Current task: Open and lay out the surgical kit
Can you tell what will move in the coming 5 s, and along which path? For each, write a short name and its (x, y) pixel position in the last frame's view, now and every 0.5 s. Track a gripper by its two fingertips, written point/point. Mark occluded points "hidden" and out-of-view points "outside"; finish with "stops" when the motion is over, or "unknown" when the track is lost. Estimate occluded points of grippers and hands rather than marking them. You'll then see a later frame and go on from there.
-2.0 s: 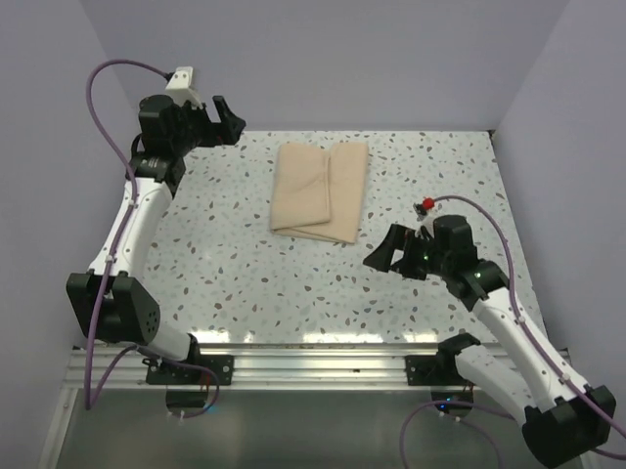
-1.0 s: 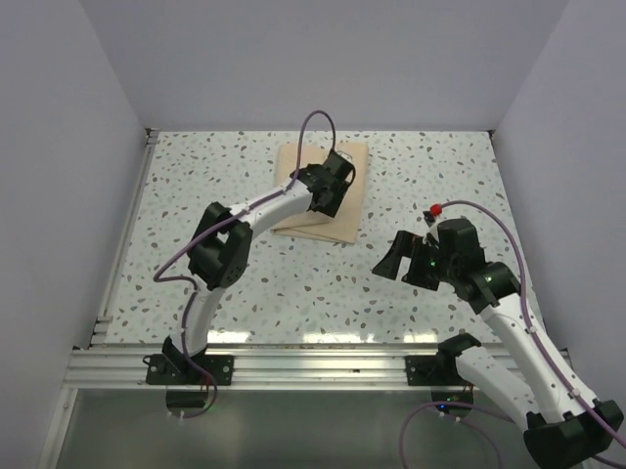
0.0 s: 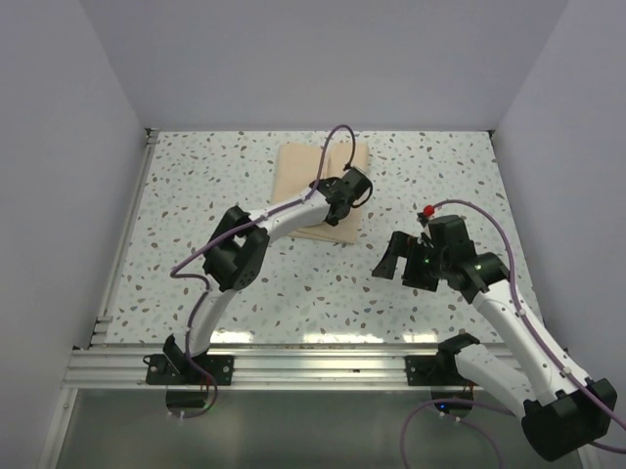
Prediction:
beige cloth wrap: (320, 192) (308, 185) (300, 186) stops
robot's left gripper: (314, 209)/(324, 215) (282, 177)/(282, 177) (194, 213)/(227, 208) (207, 225)/(238, 219) (212, 224)/(241, 217) (210, 222)/(239, 215) (209, 220)/(238, 212) (205, 231)/(235, 222) (207, 231)/(237, 222) (205, 232)/(235, 223) (203, 221)/(234, 212)
robot's right gripper: (374, 273)/(402, 281) (365, 248)/(394, 257) (294, 182)/(322, 184) (272, 222)/(292, 221) (291, 220)/(291, 220) (319, 202)/(319, 202) (286, 183)/(315, 183) (275, 217)/(298, 216) (288, 218)/(288, 218) (303, 218)/(303, 218) (313, 181)/(342, 184)

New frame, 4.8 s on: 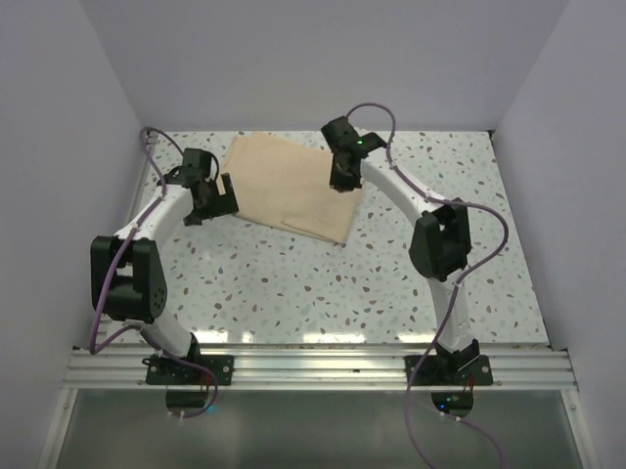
beige cloth wrap: (298, 187) (298, 187) (298, 187) (303, 188) (309, 189) (322, 192) (332, 193) stops
robot's left gripper: (203, 222)/(233, 213) (203, 228)/(234, 218) (199, 237)/(231, 228) (199, 242)/(231, 234) (199, 229)/(231, 221) (205, 230)/(238, 222) (215, 241)/(248, 235) (222, 234)/(253, 229) (226, 233)/(258, 230) (228, 229)/(259, 226) (227, 220)/(258, 217)
robot's right gripper: (340, 191)/(340, 191) (270, 199)/(299, 199) (284, 219)/(296, 218) (292, 220)/(292, 220) (352, 194)/(352, 194) (421, 222)/(451, 231) (417, 188)/(446, 203) (415, 178)/(437, 192) (426, 164)/(446, 180) (431, 169)/(432, 170) (428, 174)/(428, 174)

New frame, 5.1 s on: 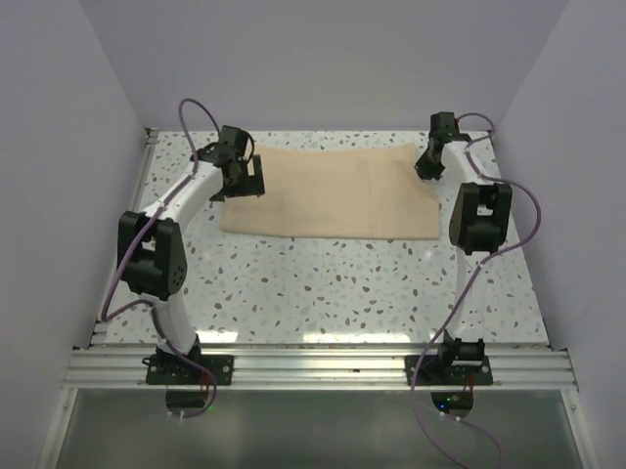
beige cloth wrap: (332, 193) (328, 193) (324, 228) (324, 240) (324, 240) (324, 240) (324, 240) (323, 241) (323, 241) (321, 245) (320, 248)
robot's left gripper: (225, 199)/(257, 195) (208, 148)/(242, 140) (208, 146)/(241, 135) (211, 163)/(244, 153) (211, 235)/(244, 225) (207, 285)/(239, 270) (209, 310)/(237, 295) (221, 297)/(231, 292) (232, 283)/(232, 283) (228, 290)/(228, 290) (231, 326)/(239, 322)
robot's right gripper: (421, 177)/(421, 177) (381, 223)/(381, 223) (423, 296)/(423, 296) (408, 290)/(444, 301) (361, 178)/(392, 189) (354, 156)/(379, 170) (356, 166)/(380, 180) (355, 176)/(378, 191) (361, 186)/(383, 202) (364, 194)/(385, 210) (368, 191)/(389, 207)

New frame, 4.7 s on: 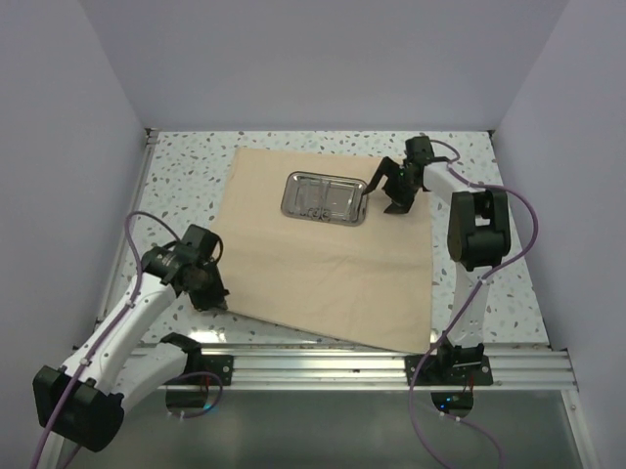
robot's left gripper: (226, 306)/(226, 306) (223, 332)/(255, 315) (238, 199)/(271, 189) (245, 200)/(270, 192) (251, 199)/(275, 194) (250, 201)/(274, 197) (247, 204)/(270, 199) (247, 195)/(270, 190) (246, 189)/(269, 183) (244, 206)/(269, 201) (244, 206)/(269, 201)
robot's right gripper: (364, 194)/(385, 210) (369, 189)/(392, 206) (377, 185)/(402, 201) (363, 172)/(376, 176) (318, 182)/(331, 184) (315, 192)/(328, 193) (319, 201)/(322, 201) (324, 197)/(326, 197) (322, 190)/(340, 190) (331, 195)/(342, 196) (330, 196)/(341, 197)

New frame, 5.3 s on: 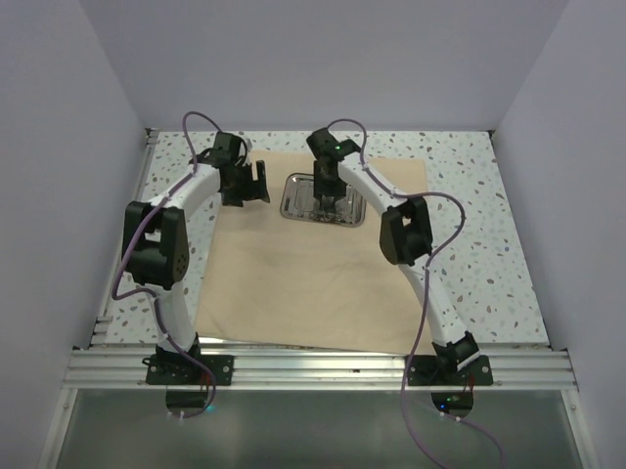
steel scissors: (328, 204) (328, 204) (330, 204) (350, 222) (380, 265) (388, 287) (391, 296) stops
robot's left gripper: (244, 204)/(269, 200) (241, 204)/(265, 200) (240, 204)/(264, 200) (231, 180)/(261, 175) (253, 172)/(279, 166) (272, 165)/(298, 162) (292, 175)/(309, 175) (294, 186)/(304, 186) (300, 182)/(304, 182) (303, 183)/(303, 183) (304, 164)/(304, 164)
robot's right gripper: (321, 200)/(334, 200) (327, 205)/(329, 205) (328, 203)/(331, 203) (340, 196)/(342, 196) (379, 263)/(382, 264) (369, 291)/(395, 297) (355, 236)/(389, 239) (369, 235)/(402, 236) (372, 236)/(404, 237) (373, 241)/(403, 242) (376, 248)/(406, 249)

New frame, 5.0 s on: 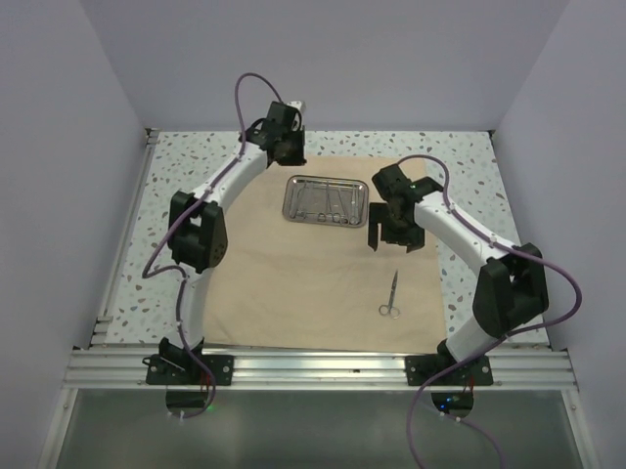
robot's left gripper: (304, 163)/(304, 163) (298, 186)/(304, 186) (300, 195)/(309, 197) (310, 183)/(320, 184) (310, 185)/(320, 186) (309, 184)/(312, 185) (315, 185)/(316, 185) (311, 176)/(311, 176) (304, 213)/(312, 214) (302, 216)/(308, 217) (307, 216)/(307, 216)

